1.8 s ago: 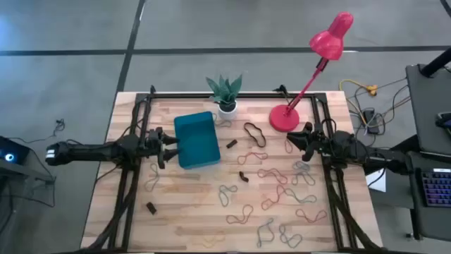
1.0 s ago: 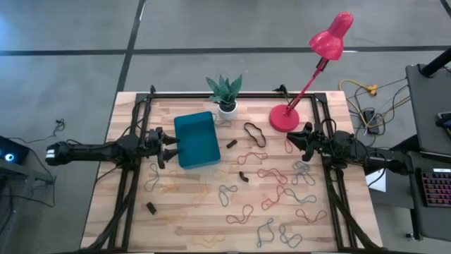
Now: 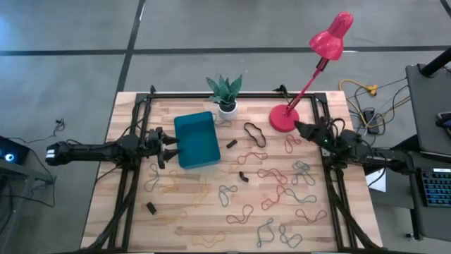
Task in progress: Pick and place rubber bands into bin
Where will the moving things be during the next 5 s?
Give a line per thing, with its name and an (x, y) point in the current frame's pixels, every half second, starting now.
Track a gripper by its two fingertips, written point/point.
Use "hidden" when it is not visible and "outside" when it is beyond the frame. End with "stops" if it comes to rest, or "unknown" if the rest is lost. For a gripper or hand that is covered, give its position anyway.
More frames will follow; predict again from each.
thick black rubber band: (255, 135) (255, 135) (255, 135) (255, 135) (254, 134) (247, 131) (218, 119) (198, 129) (194, 133) stops
robot's right gripper: (294, 121)/(293, 121) (276, 138)/(277, 137) (257, 143)/(262, 138) (253, 141)/(259, 136) (249, 141)/(253, 138) (231, 131)/(231, 131) (202, 118)/(202, 118) (202, 131)/(204, 130) (214, 128)/(217, 120) (227, 142)/(228, 134) (229, 130)/(231, 126)

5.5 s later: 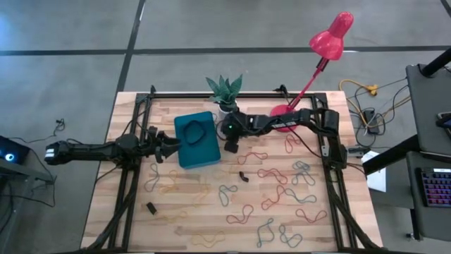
thick black rubber band: (194, 133) (194, 133) (194, 133) (194, 133) (194, 133) (194, 133) (194, 133) (194, 133) (194, 133) (210, 136) (218, 138)
robot's right gripper: (225, 134)/(226, 130) (225, 129)/(227, 126) (225, 128)/(227, 125) (227, 135)/(227, 135) (222, 129)/(222, 128) (233, 126)/(234, 126) (228, 125)/(228, 125) (224, 124)/(224, 124) (224, 129)/(225, 129) (240, 132)/(240, 132) (241, 133)/(242, 133)

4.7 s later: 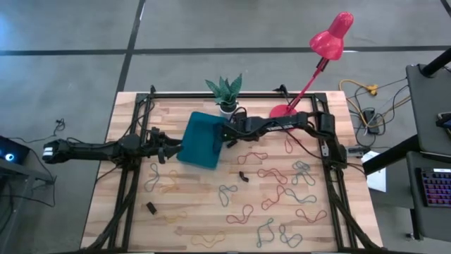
robot's right gripper: (239, 130)/(239, 130) (243, 135)/(243, 134) (231, 129)/(232, 128) (231, 137)/(233, 130) (230, 132)/(233, 125) (230, 134)/(233, 127) (231, 133)/(234, 128) (225, 130)/(227, 128) (230, 131)/(230, 131) (229, 110)/(229, 110) (202, 121)/(203, 121)

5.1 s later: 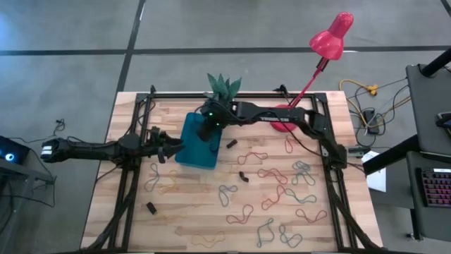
small black band: (232, 144) (232, 144) hidden (232, 144) (232, 144) hidden hidden hidden hidden hidden (189, 142)
robot's left gripper: (184, 142)/(185, 147) (184, 150)/(185, 156) (184, 152)/(183, 161) (182, 151)/(180, 160) (183, 151)/(182, 160) (185, 150)/(184, 159) (187, 150)/(187, 159) (188, 148)/(187, 157) (185, 145)/(184, 155) stops
robot's right gripper: (203, 124)/(204, 123) (211, 145)/(212, 139) (204, 154)/(204, 152) (238, 155)/(238, 150) (239, 150)/(236, 140) (234, 149)/(231, 140) (234, 147)/(233, 141) (228, 143)/(228, 143) (194, 129)/(195, 127) (216, 141)/(217, 132) (244, 170)/(247, 160)

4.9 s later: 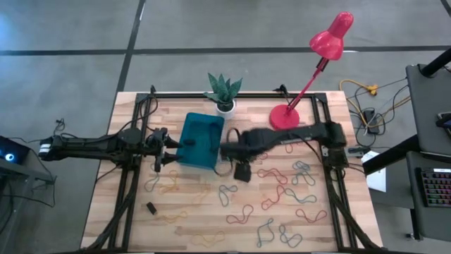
small curved black band: (243, 177) hidden hidden hidden hidden hidden (206, 142) stops
robot's left gripper: (183, 146)/(182, 156) (184, 147)/(184, 157) (185, 148)/(185, 157) (186, 148)/(185, 157) (186, 148)/(185, 157) (186, 146)/(185, 155) (187, 146)/(186, 156) (189, 149)/(189, 158) stops
robot's right gripper: (241, 166)/(243, 156) (244, 187)/(247, 177) (242, 183)/(246, 174) (240, 181)/(243, 174) (224, 149)/(224, 149) (196, 125)/(198, 121) (224, 148)/(225, 137) (247, 160)/(246, 151) (248, 159)/(246, 151) (251, 160)/(249, 152) (252, 159)/(253, 157)

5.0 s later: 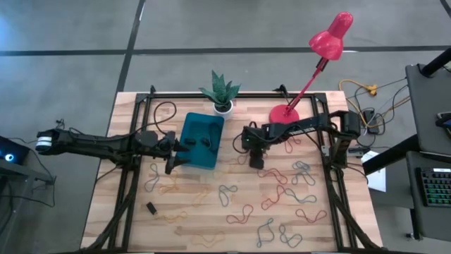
red rubber band: (252, 157) (242, 147) hidden (201, 139) stops
robot's right gripper: (252, 159)/(253, 157) (234, 163)/(234, 163) (201, 130)/(201, 130) (210, 143)/(211, 136) (229, 174)/(227, 166) (229, 177)/(227, 170) (231, 177)/(230, 176) (230, 181)/(230, 181) (234, 162)/(234, 162) (241, 183)/(239, 179) (237, 186)/(234, 181)

